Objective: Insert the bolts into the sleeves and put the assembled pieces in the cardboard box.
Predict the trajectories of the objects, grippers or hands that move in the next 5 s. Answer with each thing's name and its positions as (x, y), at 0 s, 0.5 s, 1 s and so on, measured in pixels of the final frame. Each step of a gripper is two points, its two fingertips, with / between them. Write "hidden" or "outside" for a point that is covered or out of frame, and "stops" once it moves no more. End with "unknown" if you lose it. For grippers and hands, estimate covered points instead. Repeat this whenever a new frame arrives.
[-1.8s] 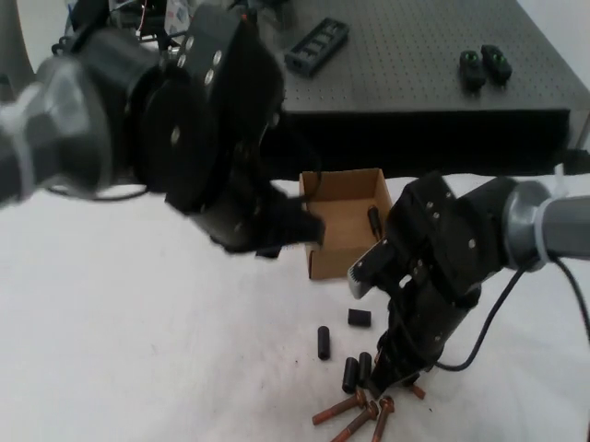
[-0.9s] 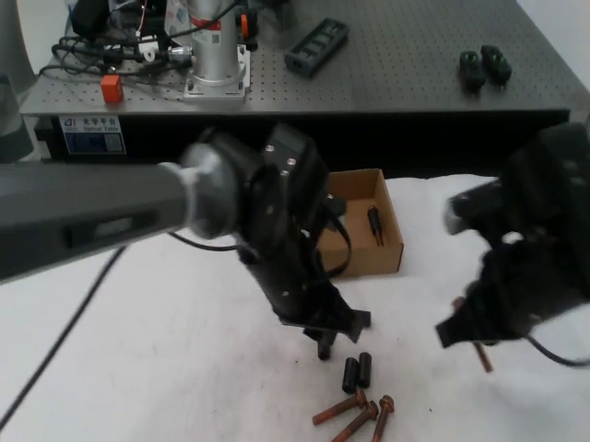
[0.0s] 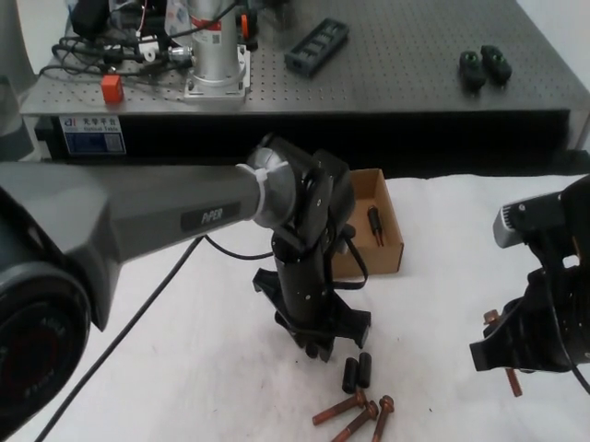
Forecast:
copper-colored bolt: (503, 353) (482, 330) (404, 264) (373, 247) (368, 254) (365, 237) (363, 214) (356, 220) hidden hidden hidden
black sleeve: (324, 344) (318, 345) (351, 320) (365, 314) (360, 294) (360, 255) (362, 213) (356, 215) hidden hidden hidden
left gripper: (328, 354)/(309, 352) (323, 354)/(312, 348) (357, 337)/(350, 324) (371, 333)/(366, 318) (367, 314)/(362, 298) (367, 269)/(360, 258) (368, 219)/(358, 214) (368, 204)/(348, 205) (305, 243)/(285, 241) (235, 297)/(218, 292) (268, 322)/(242, 322)
right gripper: (497, 349)/(507, 341) (472, 328)/(481, 317) (398, 252)/(405, 238) (368, 230)/(375, 215) (363, 249)/(370, 230) (408, 249)/(416, 231) (467, 244)/(474, 228) (481, 261)/(487, 245) (419, 295)/(428, 279) (360, 326)/(373, 310) (366, 329)/(372, 314)

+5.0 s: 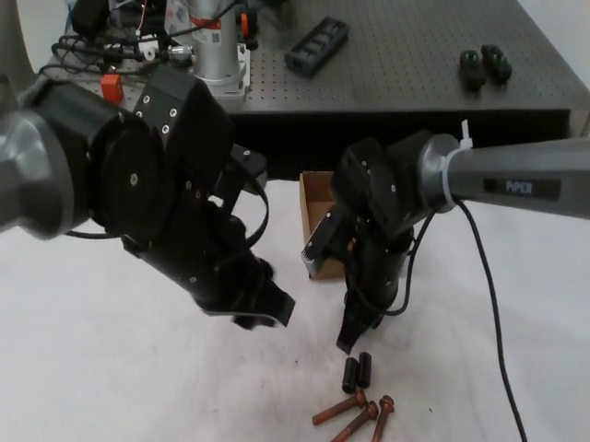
black sleeve: hidden (431, 269) (451, 284) (470, 300) (437, 324) (380, 305) (357, 256) (374, 217) (371, 191) (362, 207) (362, 223)
copper-colored bolt: (340, 407) (340, 407) (344, 400) (348, 394) (341, 273) (350, 182) (361, 176) (376, 200) (371, 200) (363, 213) (363, 228)
left gripper: (268, 322)/(242, 322) (320, 383)/(348, 344) (334, 390)/(346, 363) (348, 396)/(344, 382) (346, 279)/(340, 267) (357, 190)/(352, 178) (368, 185)/(363, 174) (372, 191)/(362, 177) (329, 292)/(323, 276) (333, 403)/(325, 375) (355, 428)/(344, 402)
right gripper: (366, 329)/(372, 314) (428, 280)/(438, 268) (446, 297)/(456, 286) (465, 315)/(475, 304) (430, 339)/(437, 326) (371, 321)/(377, 306) (347, 272)/(354, 255) (364, 230)/(371, 214) (363, 198)/(374, 189) (355, 214)/(371, 209) (387, 213)/(407, 210)

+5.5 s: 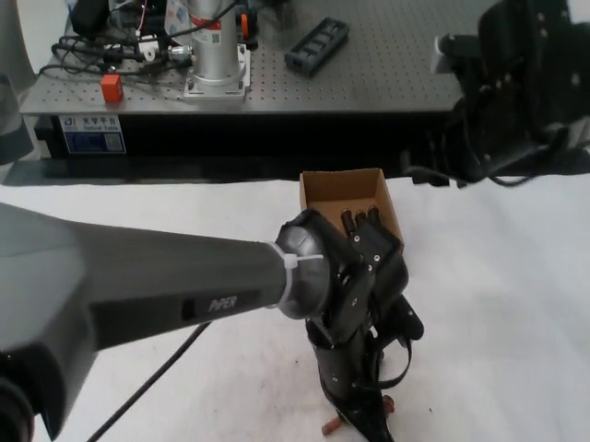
black sleeve: hidden (351, 367) (352, 372) (355, 371) (376, 395) (368, 365) (353, 320) (381, 243) (369, 186) hidden hidden
copper-colored bolt: (348, 415) (280, 357) (228, 364) (241, 340) (314, 271) (353, 255) (354, 256) (381, 237) (370, 194) hidden hidden
black sleeve: (373, 362) (373, 362) (400, 381) (426, 400) hidden (437, 407) stops
copper-colored bolt: (383, 421) (383, 421) (383, 421) (383, 421) (383, 421) (383, 421) (383, 421) (383, 421) (383, 421) (383, 421) (352, 396)
left gripper: (354, 421)/(346, 409) (288, 356)/(278, 347) (237, 358)/(228, 349) (249, 332)/(241, 323) (322, 255)/(315, 244) (362, 234)/(356, 221) (365, 238)/(360, 225) (376, 249)/(368, 233) (352, 350)/(345, 333) (386, 414)/(367, 401) (365, 396)/(345, 386)
right gripper: (438, 183)/(463, 181) (382, 296)/(407, 290) (355, 360)/(374, 353) (348, 380)/(363, 374) (369, 406)/(379, 395) (361, 383)/(367, 366) (345, 338)/(351, 322) (371, 249)/(378, 234) (362, 190)/(373, 182) (348, 214)/(364, 212) (372, 272)/(396, 273)

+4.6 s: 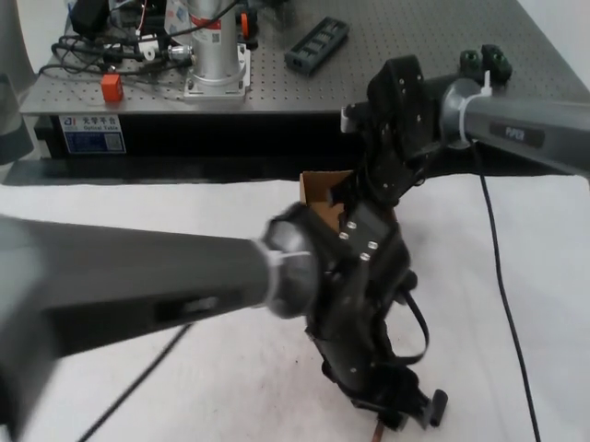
black sleeve: (437, 407) (437, 407) (437, 407) (437, 407) (439, 408) (415, 357) (394, 379) (382, 343) (371, 306) (378, 235) (361, 195)
copper-colored bolt: (383, 421) (345, 390) (307, 359) (272, 357) (250, 385) (286, 327) (347, 218) (355, 225) (364, 232) (378, 220) (361, 206)
left gripper: (396, 424)/(373, 412) (357, 389)/(338, 379) (318, 353)/(303, 346) (281, 349)/(270, 342) (260, 376)/(249, 369) (295, 320)/(284, 311) (354, 204)/(348, 193) (365, 212)/(358, 200) (376, 220)/(369, 208) (378, 246)/(371, 233) (301, 284)/(293, 269)
right gripper: (346, 222)/(362, 221) (379, 285)/(404, 286) (412, 348)/(445, 351) (429, 397)/(464, 400) (430, 415)/(450, 415) (406, 358)/(420, 354) (389, 390)/(393, 371) (375, 352)/(380, 332) (361, 314)/(367, 294) (367, 240)/(373, 222) (351, 197)/(361, 186)

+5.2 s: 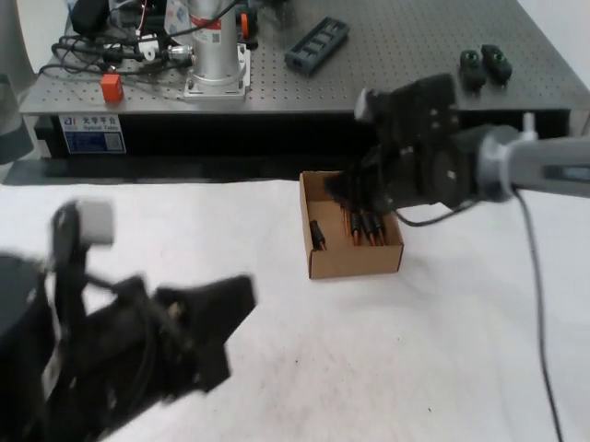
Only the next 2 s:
black sleeve: (345, 193) (345, 234) stops
copper-colored bolt: (345, 203) (346, 239) stops
left gripper: (251, 299)/(242, 283) (149, 376)/(142, 360) (112, 392)/(106, 377) (87, 385)/(81, 371) (71, 387)/(65, 372)
right gripper: (336, 194)/(348, 187) (340, 234)/(355, 239) (384, 220)/(398, 218) (435, 332)/(445, 333) (471, 433)/(482, 439)

